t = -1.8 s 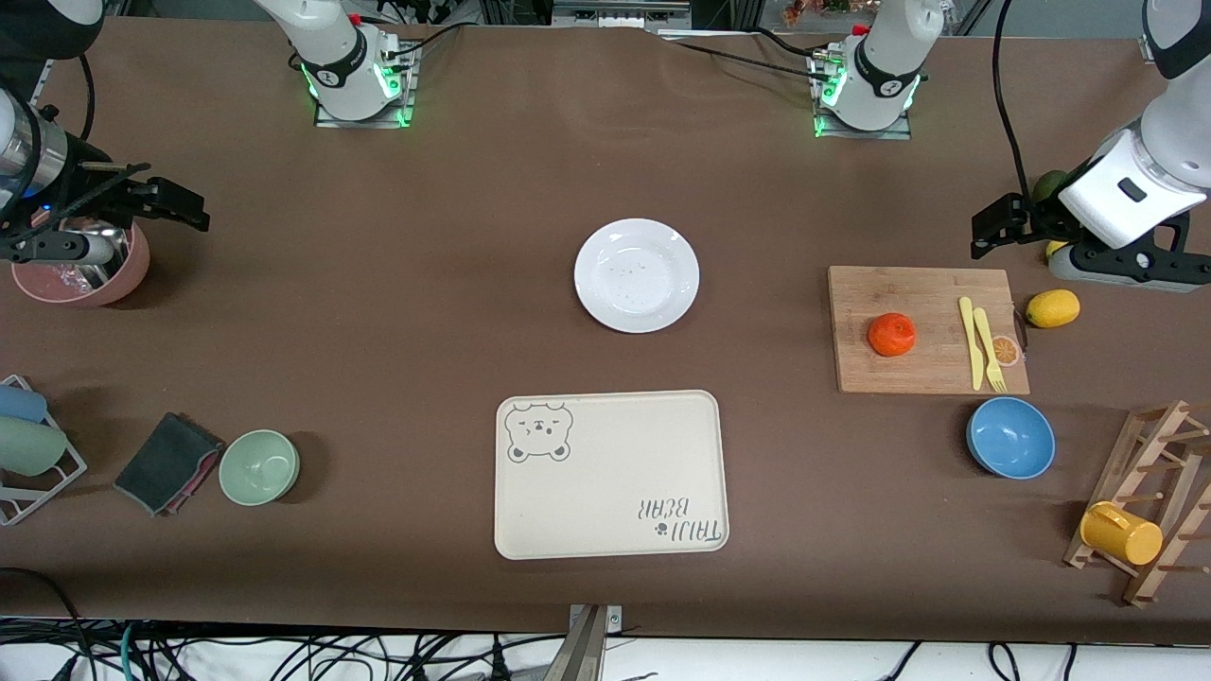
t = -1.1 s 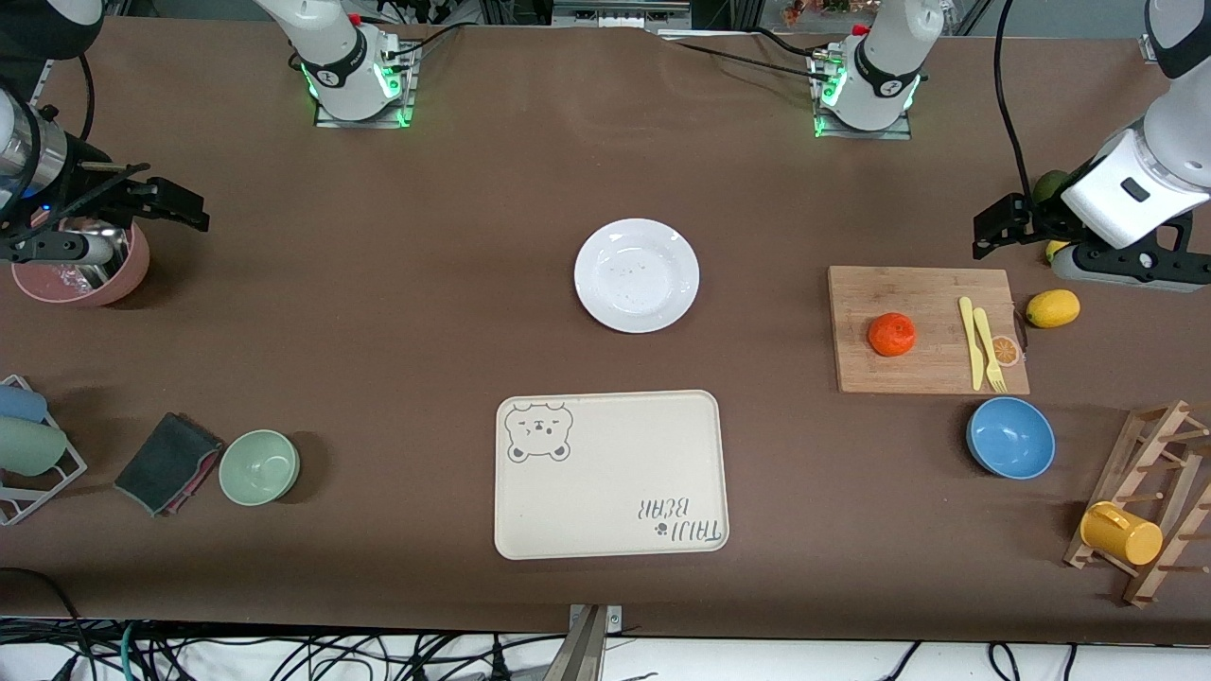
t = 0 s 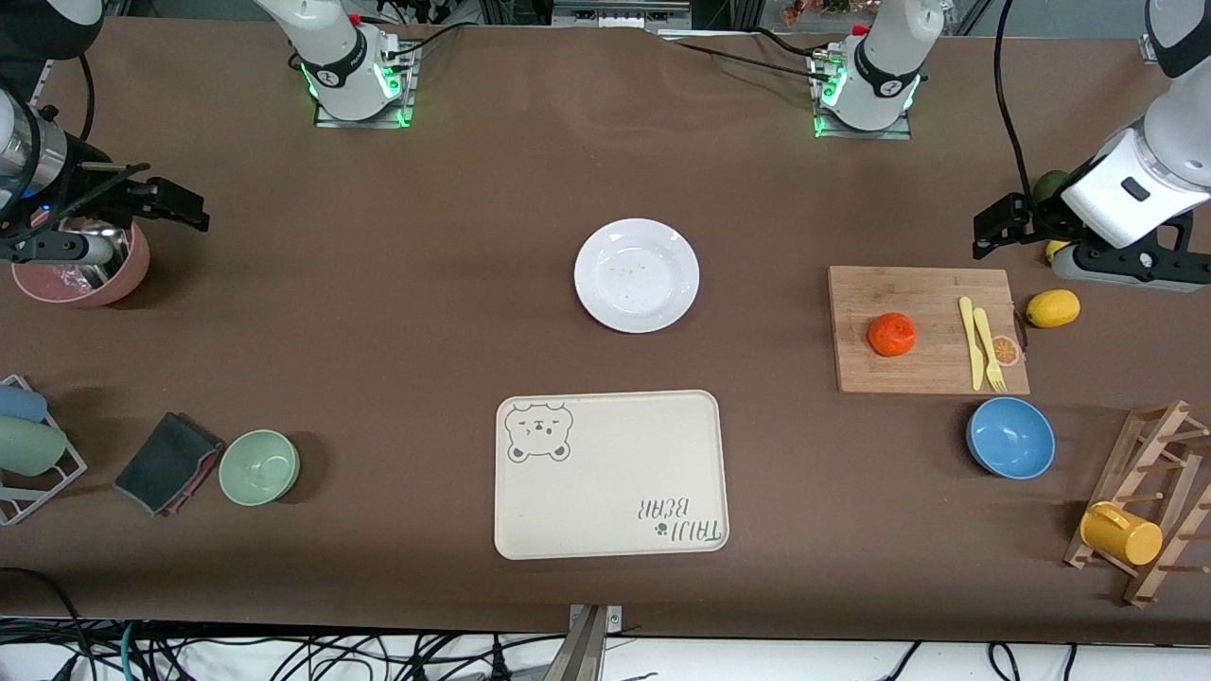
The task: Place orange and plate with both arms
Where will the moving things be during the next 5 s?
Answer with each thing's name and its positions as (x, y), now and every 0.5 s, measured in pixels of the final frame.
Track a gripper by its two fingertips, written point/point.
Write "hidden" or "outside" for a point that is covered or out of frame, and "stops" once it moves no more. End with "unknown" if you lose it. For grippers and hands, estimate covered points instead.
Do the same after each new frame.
robot's left gripper: (978, 251)/(1052, 261) (978, 251)/(1052, 261) (978, 251)/(1052, 261) (978, 251)/(1052, 261) (978, 251)/(1052, 261) (978, 252)/(1052, 261) (982, 255)/(1056, 264) (991, 260)/(1064, 267) (987, 290)/(1057, 295) (961, 295)/(1026, 299) (918, 318)/(974, 321)

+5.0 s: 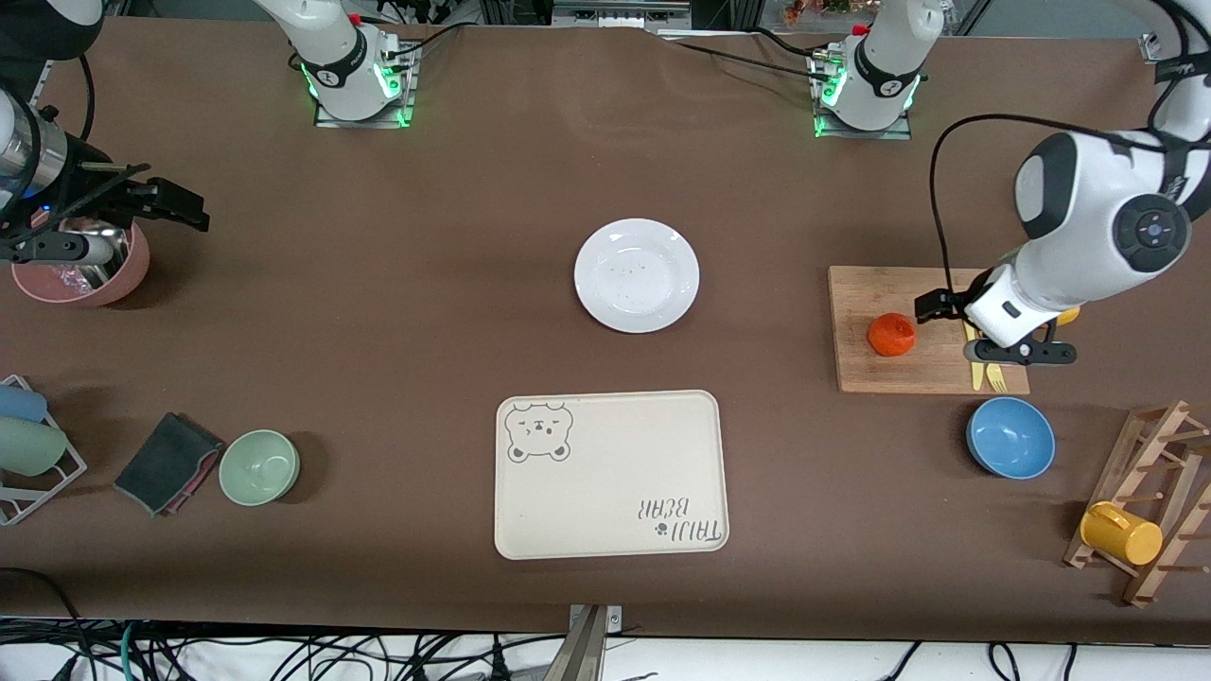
robot's left gripper: (921, 317)/(978, 320) (892, 325)/(944, 328) (883, 330)/(933, 333) (874, 332)/(924, 335) (872, 333)/(921, 336) (876, 334)/(915, 336) (855, 321)/(895, 329) (736, 276)/(776, 285) (635, 233)/(673, 236) (601, 240)/(638, 240) (606, 260)/(643, 260)

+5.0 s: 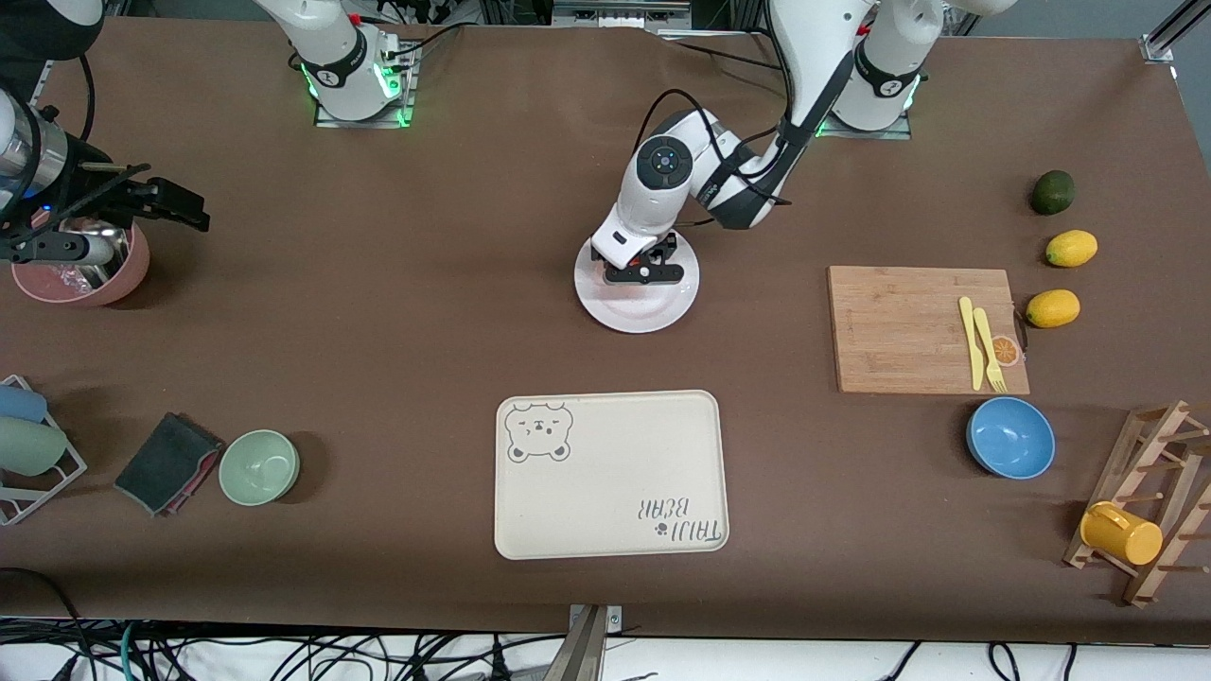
orange: hidden hidden (634, 278) (634, 278) (634, 278) (634, 278) (634, 278) (634, 278) (634, 278) (639, 280) (632, 327)
white plate: (636, 274) (636, 274) (636, 274) (636, 274) (636, 274) (636, 274) (636, 274) (636, 274) (636, 275) (641, 278) (635, 325)
robot's left gripper: (606, 261)/(643, 260) (612, 268)/(649, 267) (622, 292)/(671, 287) (746, 295)/(803, 295) (879, 250)/(947, 254) (977, 245)/(1054, 247) (960, 244)/(1037, 250) (980, 253)/(1057, 255) stops
robot's right gripper: (134, 222)/(203, 224) (134, 222)/(203, 224) (134, 222)/(203, 224) (201, 239)/(261, 235) (389, 284)/(439, 274) (515, 282)/(554, 280) (550, 255)/(582, 256) (562, 258)/(590, 256) (577, 261)/(604, 258) (590, 265)/(596, 263) (590, 276)/(591, 275)

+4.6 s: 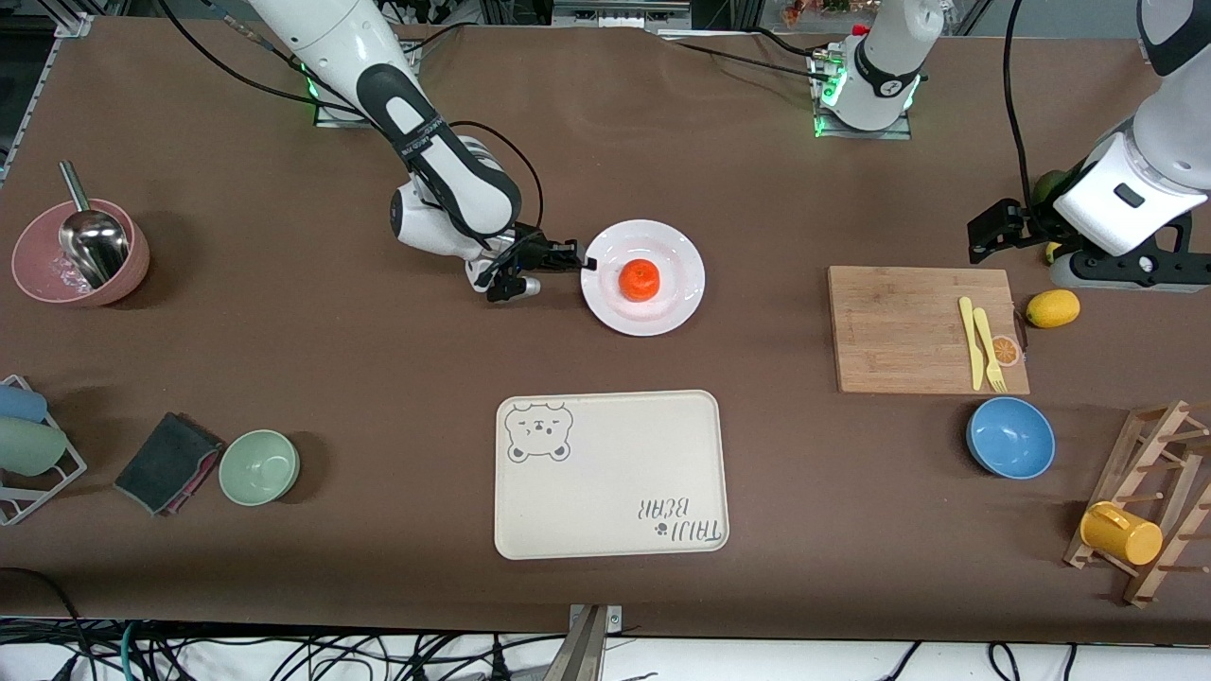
orange: (640, 280) (630, 335) (621, 390) (612, 446) (613, 471) stops
white plate: (641, 278) (633, 333) (625, 389) (617, 444) (618, 470) stops
robot's right gripper: (592, 265)/(595, 264) (588, 280)/(590, 279) (582, 327)/(584, 326) (566, 409)/(567, 409) (571, 439)/(572, 439) (555, 445)/(570, 445) (513, 445)/(546, 432) (393, 399)/(435, 379) (282, 327)/(338, 306) (214, 266)/(279, 250) (176, 230)/(245, 230)

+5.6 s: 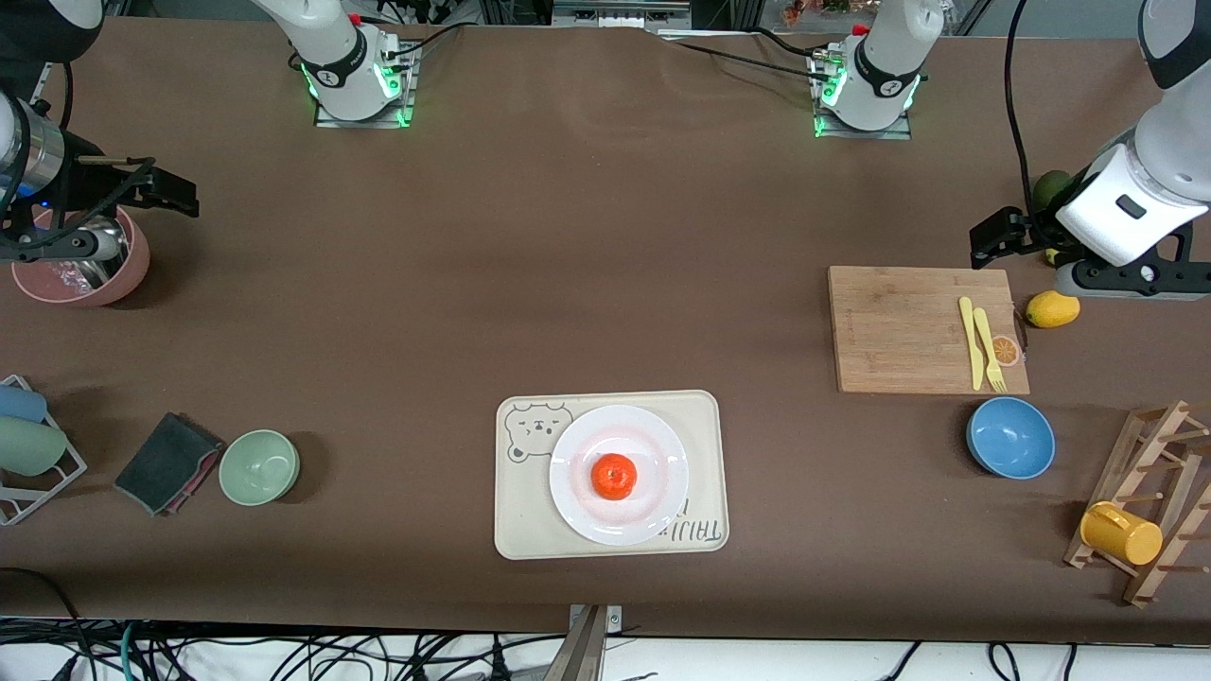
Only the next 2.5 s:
robot's right gripper: (119, 210)/(192, 209) (127, 224)/(198, 226) (131, 225)/(201, 228) stops

